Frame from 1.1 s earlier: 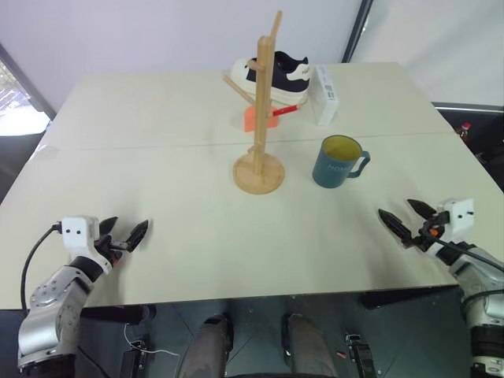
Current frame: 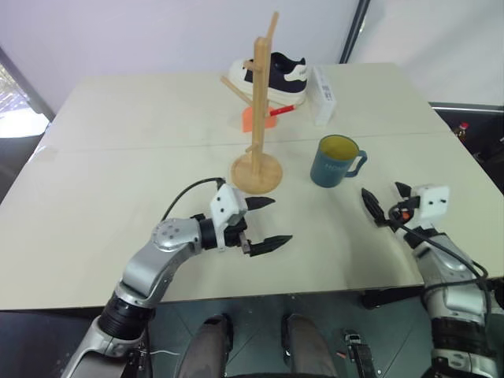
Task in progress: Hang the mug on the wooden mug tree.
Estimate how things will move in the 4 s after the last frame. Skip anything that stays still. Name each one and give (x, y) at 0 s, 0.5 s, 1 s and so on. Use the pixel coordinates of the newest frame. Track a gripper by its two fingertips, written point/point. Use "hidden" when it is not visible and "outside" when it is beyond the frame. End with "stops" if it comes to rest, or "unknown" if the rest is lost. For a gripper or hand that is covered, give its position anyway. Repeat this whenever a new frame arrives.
teal mug with yellow interior: (337, 161) (337, 161) (332, 159) (329, 158) (310, 142) (296, 140) (282, 138) (273, 141) (275, 141)
left gripper: (276, 201)/(293, 235) (269, 192)/(290, 224) (265, 189)/(286, 221) (254, 184)/(275, 215) (209, 165)/(234, 188) (208, 161)/(232, 185) (207, 156)/(231, 182) (201, 153)/(225, 177) (177, 151)/(206, 167)
right gripper: (361, 187)/(395, 182) (348, 169)/(380, 164) (343, 166)/(369, 160) (345, 158)/(352, 154) (333, 123)/(335, 116) (315, 119)/(317, 112) (297, 115)/(298, 107) (295, 120)/(305, 100) (357, 119)/(380, 104)

